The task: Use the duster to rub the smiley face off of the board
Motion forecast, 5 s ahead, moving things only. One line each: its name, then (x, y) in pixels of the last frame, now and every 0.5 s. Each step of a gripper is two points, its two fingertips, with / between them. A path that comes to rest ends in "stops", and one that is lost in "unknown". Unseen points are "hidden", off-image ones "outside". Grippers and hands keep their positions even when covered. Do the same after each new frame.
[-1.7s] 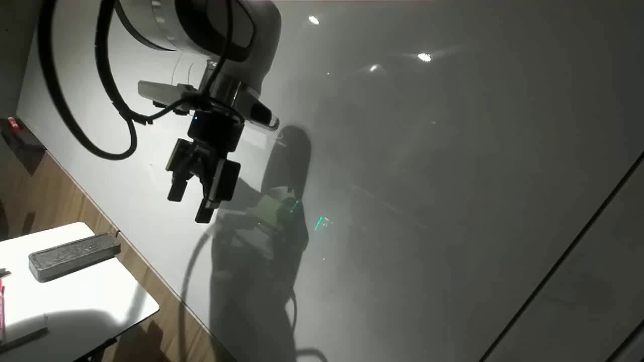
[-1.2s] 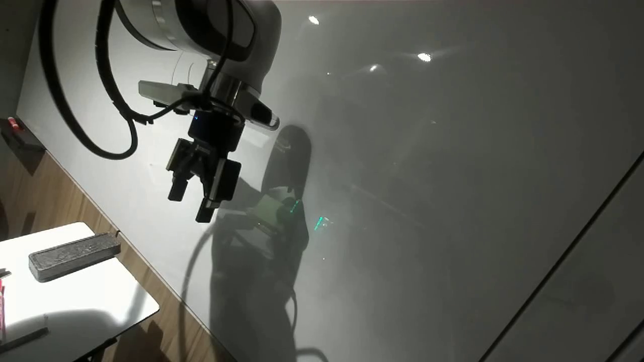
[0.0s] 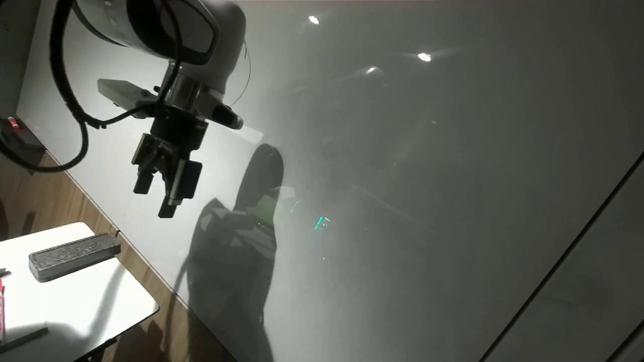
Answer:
dark grey duster: (74, 256) (74, 256) (74, 256) (74, 256) (74, 257) (74, 257) (73, 257) (83, 239) (118, 185) (152, 140) (171, 128)
gripper: (167, 217)/(143, 196) (118, 204)/(94, 182) (101, 209)/(77, 192) (96, 246)/(76, 229) (71, 267)/(51, 247) (80, 268)/(62, 247) (77, 269)/(65, 255) (74, 259)/(63, 247) (100, 193)/(89, 183) (157, 146)/(146, 138) (173, 139)/(162, 132)

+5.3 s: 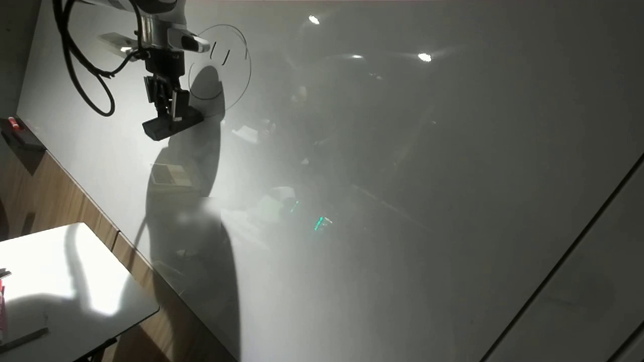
dark grey duster: (173, 123) (204, 92) (212, 79) (219, 67) (225, 57) (253, 65) (259, 75) (239, 81) (216, 89) (195, 99) (195, 108)
gripper: (176, 131)/(165, 124) (207, 100)/(196, 94) (215, 89)/(204, 84) (224, 67)/(213, 63) (226, 62)/(215, 58) (257, 70)/(246, 67) (277, 92)/(265, 87) (245, 92)/(235, 86) (226, 94)/(215, 87) (189, 108)/(178, 100) (200, 119)/(188, 113)

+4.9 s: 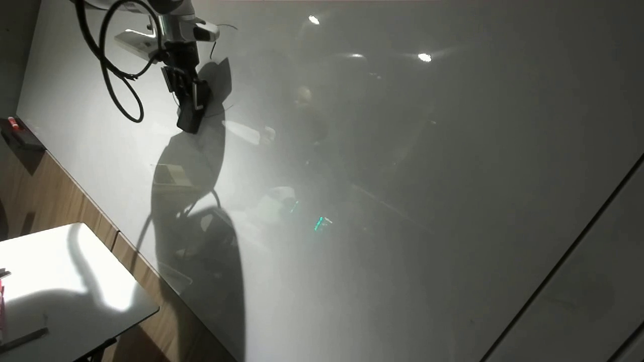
dark grey duster: (194, 108) (202, 112) (225, 109) (244, 100) (229, 83) (181, 60) (158, 52) (157, 56) (173, 63) (190, 70) (206, 75)
gripper: (198, 118)/(186, 111) (206, 121)/(194, 115) (229, 117)/(218, 113) (267, 107)/(254, 104) (234, 95)/(221, 89) (184, 67)/(172, 61) (157, 59)/(144, 52) (167, 67)/(154, 62) (179, 73)/(167, 68) (196, 79)/(184, 75) (212, 84)/(200, 80)

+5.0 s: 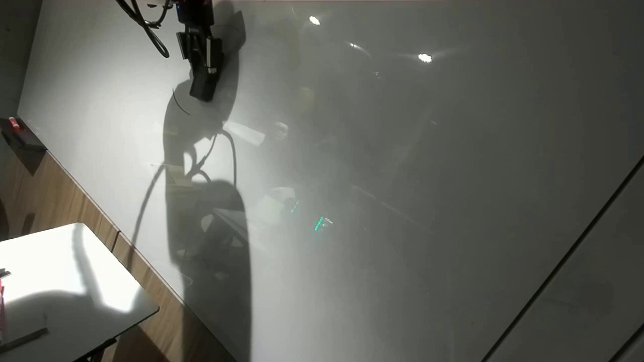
dark grey duster: (206, 75) (208, 73) (215, 62) (219, 56) (219, 54) (209, 46) (113, 1) (126, 21) (154, 33) (184, 44) (201, 43)
gripper: (212, 84)/(200, 80) (214, 82)/(202, 78) (222, 68)/(210, 66) (225, 63)/(213, 61) (226, 63)/(213, 61) (218, 57)/(205, 53) outside (129, 28)/(114, 25) (184, 51)/(171, 49) (191, 52)/(178, 50) (205, 51)/(192, 50)

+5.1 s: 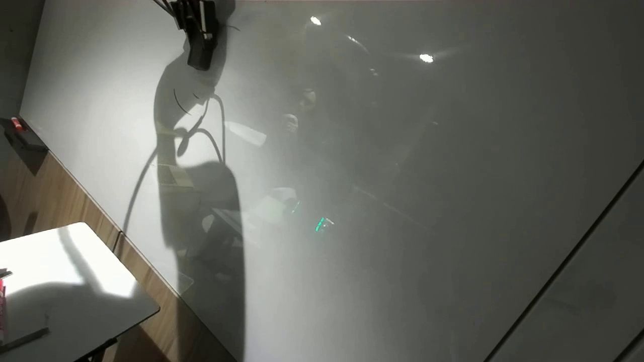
dark grey duster: (203, 43) (239, 41) (266, 51) (215, 78) (194, 90) (195, 99) (176, 87) (161, 77) (162, 79) (175, 95) (195, 116)
gripper: (209, 50)/(197, 49) (245, 46)/(232, 46) (272, 59)/(256, 57) (219, 87)/(205, 82) (201, 99)/(187, 93) (200, 109)/(187, 103) (182, 97)/(168, 90) (163, 84)/(149, 78) (171, 89)/(157, 84) (175, 101)/(162, 96) (197, 123)/(185, 118)

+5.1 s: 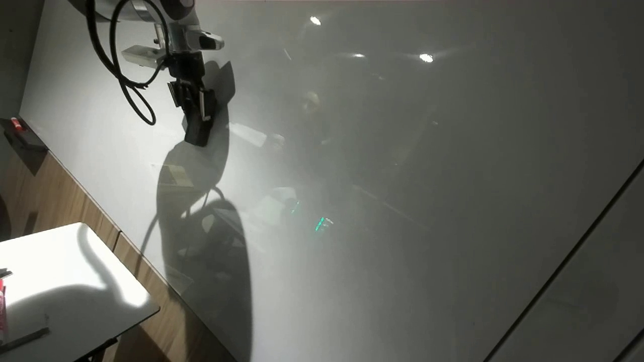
dark grey duster: (200, 122) (174, 154) (121, 197) (61, 241) (49, 258) (55, 266) (65, 273) stops
gripper: (205, 129)/(193, 125) (195, 160)/(182, 154) (95, 216)/(81, 205) (63, 254)/(49, 242) (48, 273)/(35, 260) (58, 269)/(45, 256) (74, 263)/(54, 244) (87, 256)/(64, 236) (107, 257)/(80, 239) (105, 264)/(78, 246) (91, 273)/(73, 261)

